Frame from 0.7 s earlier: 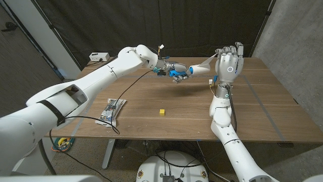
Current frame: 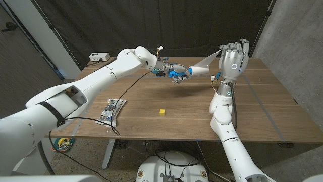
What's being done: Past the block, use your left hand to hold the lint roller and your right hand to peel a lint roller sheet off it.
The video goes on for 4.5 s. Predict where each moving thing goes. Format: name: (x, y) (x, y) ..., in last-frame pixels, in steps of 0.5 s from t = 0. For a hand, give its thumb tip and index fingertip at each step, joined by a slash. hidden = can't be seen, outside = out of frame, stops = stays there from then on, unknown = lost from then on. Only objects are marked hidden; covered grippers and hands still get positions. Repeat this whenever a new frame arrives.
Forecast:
lint roller with blue handle: (192, 71) (192, 71) (192, 71) (192, 70) (191, 71) (187, 70) (179, 65) (168, 62) (159, 62) (150, 64)
left hand: (186, 70)/(188, 74) (185, 70)/(188, 74) (185, 70)/(188, 74) (186, 70)/(188, 74) (184, 71)/(187, 75) (181, 70)/(184, 74) (176, 67)/(180, 71) (167, 66)/(172, 68) (159, 67)/(164, 66) (150, 69)/(156, 67)
right hand: (223, 50)/(221, 47) (224, 49)/(222, 46) (228, 45)/(233, 38) (232, 41)/(246, 28) (227, 40)/(242, 26) (225, 39)/(240, 27) (223, 38)/(239, 27) (222, 37)/(235, 27) (224, 38)/(233, 33) (223, 39)/(230, 37)

